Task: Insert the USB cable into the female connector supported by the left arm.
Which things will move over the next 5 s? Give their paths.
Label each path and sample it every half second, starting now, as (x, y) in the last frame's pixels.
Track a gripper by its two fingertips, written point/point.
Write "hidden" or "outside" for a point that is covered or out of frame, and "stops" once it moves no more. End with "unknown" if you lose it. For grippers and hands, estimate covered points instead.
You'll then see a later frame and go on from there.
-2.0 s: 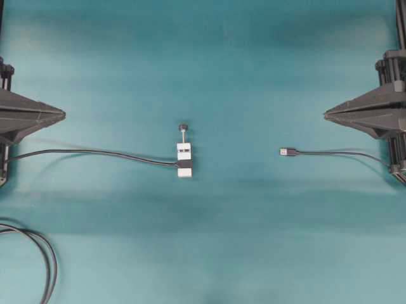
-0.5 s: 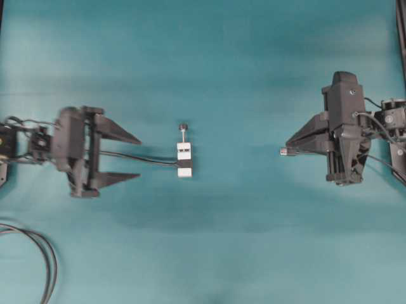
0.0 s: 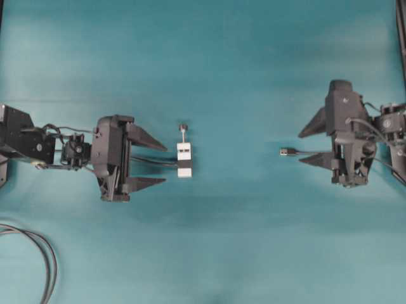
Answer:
robot's right gripper: (300, 163)/(299, 133) (304, 168)/(303, 141) (287, 169)/(287, 144) (294, 165)/(295, 147) (300, 162)/(301, 143) (299, 158)/(300, 140) (295, 158)/(297, 140) (294, 163)/(294, 138) (293, 165)/(293, 141) (292, 166)/(291, 152) (289, 166)/(289, 153)

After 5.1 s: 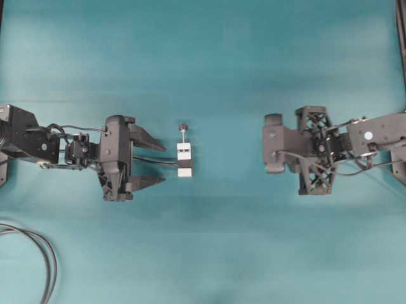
robot's left gripper: (165, 146)/(165, 182) (171, 146)/(171, 182) (173, 147)/(173, 183) (176, 141)/(177, 176) stops
robot's right gripper: (284, 164)/(284, 154) (260, 160)/(258, 150) (230, 163)/(229, 153) (220, 164)/(218, 154) (213, 170)/(211, 160) (211, 170)/(210, 159) (204, 170)/(203, 159) (205, 170)/(203, 160) (201, 171)/(200, 160) (200, 172)/(198, 161) (197, 173)/(196, 162)

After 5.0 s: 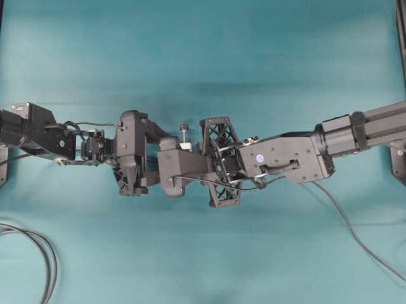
robot's left gripper: (177, 139)/(178, 174) (177, 139)/(178, 174) (177, 139)/(178, 174) (177, 139)/(178, 174) (179, 141)/(180, 176) (172, 141)/(173, 176) (172, 135)/(172, 173) (138, 126)/(138, 167) (71, 109)/(70, 153) (61, 134)/(55, 177) (59, 135)/(54, 178)
robot's right gripper: (197, 173)/(196, 162) (190, 174)/(189, 164) (187, 174)/(186, 164) (188, 174)/(186, 163) (191, 188)/(187, 154) (226, 178)/(226, 142) (229, 191)/(227, 154) (259, 173)/(255, 138) (313, 134)/(313, 99) (326, 142)/(326, 105) (328, 141)/(330, 109)

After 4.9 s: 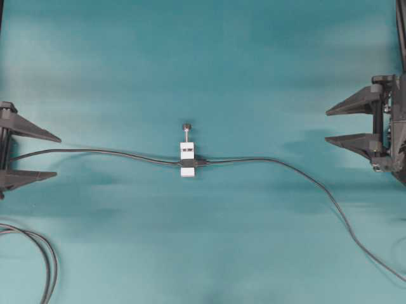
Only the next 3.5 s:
robot's right gripper: (328, 142)/(329, 109) (337, 136)/(339, 103) (341, 128)/(345, 95) (347, 169)/(343, 137) (348, 172)/(343, 141) (348, 171)/(343, 139) (346, 165)/(342, 132) (346, 163)/(342, 129)

